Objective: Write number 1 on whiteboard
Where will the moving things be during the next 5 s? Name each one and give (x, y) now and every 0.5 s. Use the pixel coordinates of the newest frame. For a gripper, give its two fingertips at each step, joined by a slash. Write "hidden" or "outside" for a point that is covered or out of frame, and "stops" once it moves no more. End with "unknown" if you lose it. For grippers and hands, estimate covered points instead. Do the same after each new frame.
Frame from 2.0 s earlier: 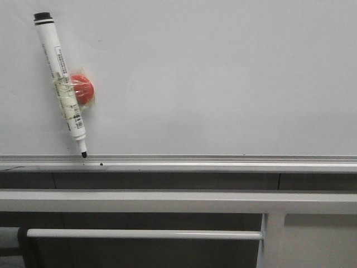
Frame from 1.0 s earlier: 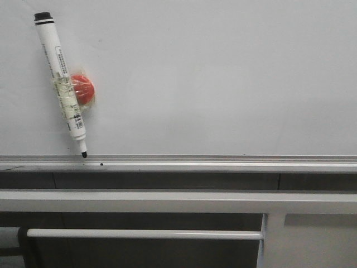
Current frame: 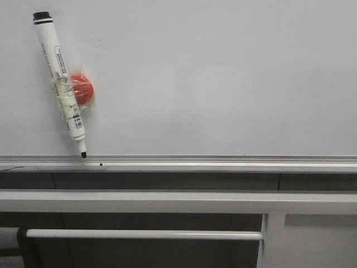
white marker with taped red magnet: (65, 83) (65, 83) (65, 83) (65, 83) (65, 83) (65, 83) (65, 83) (65, 83) (68, 89) (72, 98) (76, 107)
left gripper: outside outside outside outside outside (21, 103)/(0, 131) (53, 145)/(8, 172) (80, 150)/(27, 171) (94, 131)/(48, 154) (97, 137)/(50, 168) (100, 143)/(52, 181)

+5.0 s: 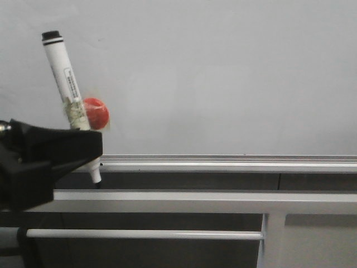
white marker with taped red magnet: (76, 107) (102, 125) (129, 154) (114, 121) (106, 121) (110, 118) (117, 114) (123, 110) (125, 108) (127, 106) (130, 101)
left gripper: (100, 143)/(52, 181) (123, 167)/(110, 180) (125, 184)/(130, 201) (95, 143)/(102, 165) (85, 139)/(90, 162) (88, 135)/(93, 160) (95, 129)/(99, 154) (101, 125)/(104, 149) (102, 122)/(106, 147) (104, 119)/(109, 144) (106, 114)/(111, 139)
right gripper: outside outside outside outside outside (243, 78)/(256, 71) (192, 87)/(206, 80) (131, 99)/(151, 92) (106, 101)/(134, 96) (100, 99)/(130, 94) (97, 99)/(129, 93)

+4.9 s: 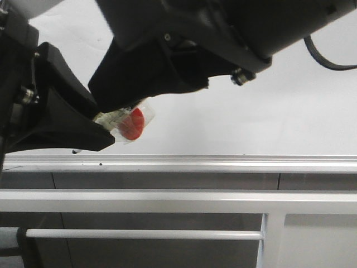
white marker with taped red magnet: (129, 104) (133, 92) (130, 93) (135, 63) (139, 33) (217, 65) (258, 37) (273, 7) (287, 0) (287, 39) (262, 94)
left gripper: (105, 117)/(110, 142) (108, 102)/(114, 128) (107, 101)/(112, 129) outside outside outside outside outside outside outside outside
right gripper: (97, 99)/(129, 93) (97, 99)/(129, 92) (119, 92)/(139, 85) (129, 58)/(146, 55) (139, 24)/(152, 25) (220, 63)/(230, 59) (263, 35)/(272, 33) (280, 6)/(289, 5) outside (283, 44)/(291, 42) (259, 94)/(269, 90)

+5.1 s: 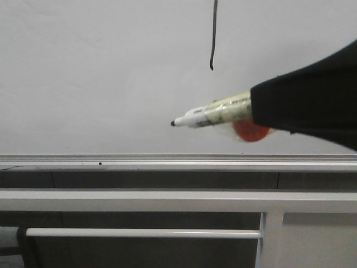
white marker with taped red magnet: (256, 106) (230, 132) (178, 101) (156, 86) (159, 89) (154, 80) (149, 70) (150, 70) (150, 71) (146, 64) (121, 53)
left gripper: outside outside outside (35, 74)/(28, 159) (74, 72)/(68, 156) (111, 71)/(109, 138) (122, 76)/(125, 129) (122, 81)/(128, 126) (122, 82)/(129, 121) (116, 79)/(124, 115) (95, 78)/(104, 110)
right gripper: (253, 106)/(264, 102) (223, 133)/(236, 128) (170, 99)/(186, 96) (146, 77)/(163, 78) (147, 81)/(166, 80) (140, 73)/(160, 72) (135, 66)/(156, 64) (136, 67)/(157, 64) (138, 69)/(158, 66) outside outside

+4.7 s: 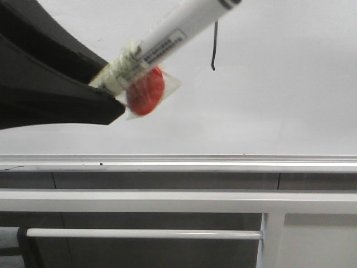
white marker with taped red magnet: (143, 59) (106, 49) (51, 27) (0, 6) (2, 21) (27, 54) (72, 86) (73, 70) (86, 68) (91, 70) (81, 76)
left gripper: (112, 77)/(120, 112) (83, 78)/(93, 108) (39, 61)/(46, 80) (1, 36)/(2, 43) (10, 51)/(12, 57) (43, 89)/(26, 110) (89, 125)/(41, 171) (91, 106)/(66, 136) (104, 104)/(84, 133) (108, 105)/(98, 134) (98, 110)/(100, 138)

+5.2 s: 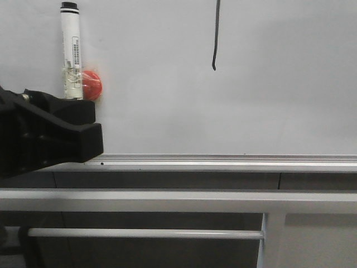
white marker with taped red magnet: (76, 79) (83, 73) (83, 69) (84, 67) (85, 66) (85, 66) (84, 66) (83, 66) stops
left gripper: (93, 112)/(100, 138) (99, 107)/(111, 140) (100, 104)/(112, 140) (105, 106)/(110, 147) (80, 92)/(76, 136) (34, 65)/(22, 109) outside outside outside outside outside

